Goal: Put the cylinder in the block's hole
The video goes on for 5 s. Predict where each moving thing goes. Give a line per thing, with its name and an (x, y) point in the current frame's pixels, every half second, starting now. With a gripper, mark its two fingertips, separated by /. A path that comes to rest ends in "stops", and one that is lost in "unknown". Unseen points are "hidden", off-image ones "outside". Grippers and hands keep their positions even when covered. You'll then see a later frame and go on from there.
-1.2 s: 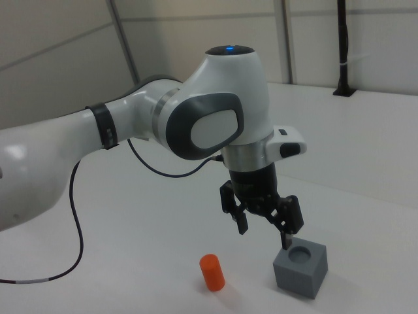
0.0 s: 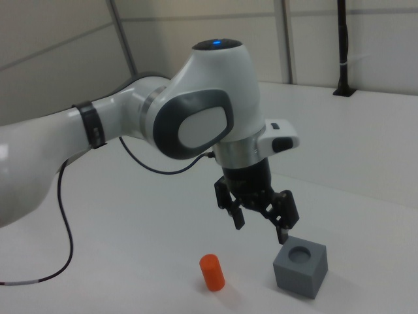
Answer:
orange cylinder: (212, 272) (212, 272) (211, 272) (210, 272) (214, 265) (251, 249) (294, 235) (299, 241) (296, 245) (289, 247) (288, 247)
gray block with hole: (300, 267) (300, 267) (300, 267) (300, 267) (300, 267) (300, 267) (300, 267) (300, 267) (297, 267) (292, 267) (290, 268)
gripper: (283, 240)/(243, 227) (220, 243)/(183, 237) (218, 268)/(184, 264) (218, 268)/(187, 265) (215, 262)/(198, 260) (261, 230)/(242, 224) (302, 236)/(283, 228) (309, 240)/(290, 231) (306, 241)/(287, 232) (296, 247)/(278, 238) (296, 250)/(271, 238)

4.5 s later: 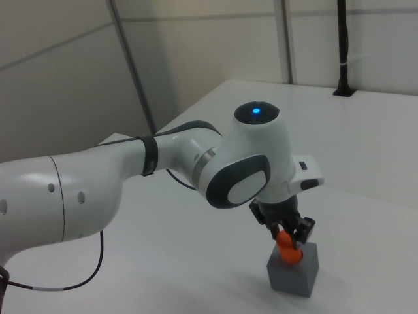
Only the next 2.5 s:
gripper: (297, 246)/(279, 238) (295, 250)/(272, 239) (295, 228)/(259, 213) (297, 238)/(258, 223) (300, 248)/(260, 233) (300, 249)/(260, 233)

